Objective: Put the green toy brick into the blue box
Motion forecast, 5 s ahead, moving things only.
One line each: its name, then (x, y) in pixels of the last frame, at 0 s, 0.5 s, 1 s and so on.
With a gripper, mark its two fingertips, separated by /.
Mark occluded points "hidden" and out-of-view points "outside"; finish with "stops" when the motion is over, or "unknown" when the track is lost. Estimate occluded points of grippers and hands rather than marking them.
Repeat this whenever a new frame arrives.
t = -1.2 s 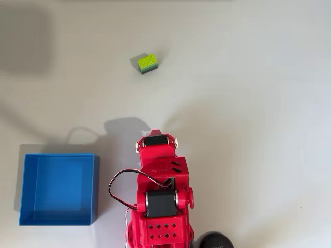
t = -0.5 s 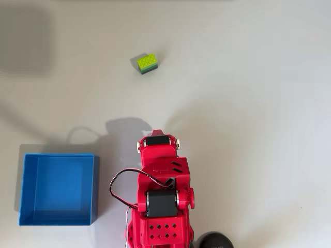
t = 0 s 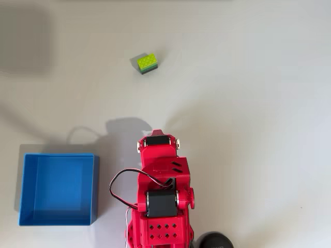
red robot gripper: (157, 130)/(158, 137) (157, 130)/(158, 137) (156, 123)/(157, 132) (153, 101)/(157, 116) (144, 67)/(153, 89) (143, 58)/(152, 80) (145, 56)/(152, 76) (146, 57)/(152, 73) (147, 59)/(151, 72) (145, 63)/(148, 73) (135, 70)/(139, 80)

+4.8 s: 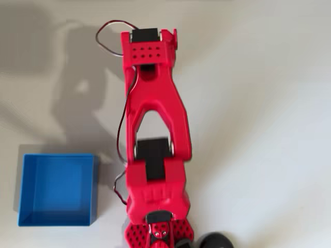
red robot gripper: (142, 65)/(145, 75) (125, 78)/(129, 88) (87, 127)/(94, 135) (61, 164)/(70, 169) (52, 176)/(64, 179) (51, 177)/(65, 179) (50, 178)/(67, 179) (51, 154)/(69, 158) (92, 112)/(103, 122) (146, 102)/(149, 114) (153, 116)/(154, 125)

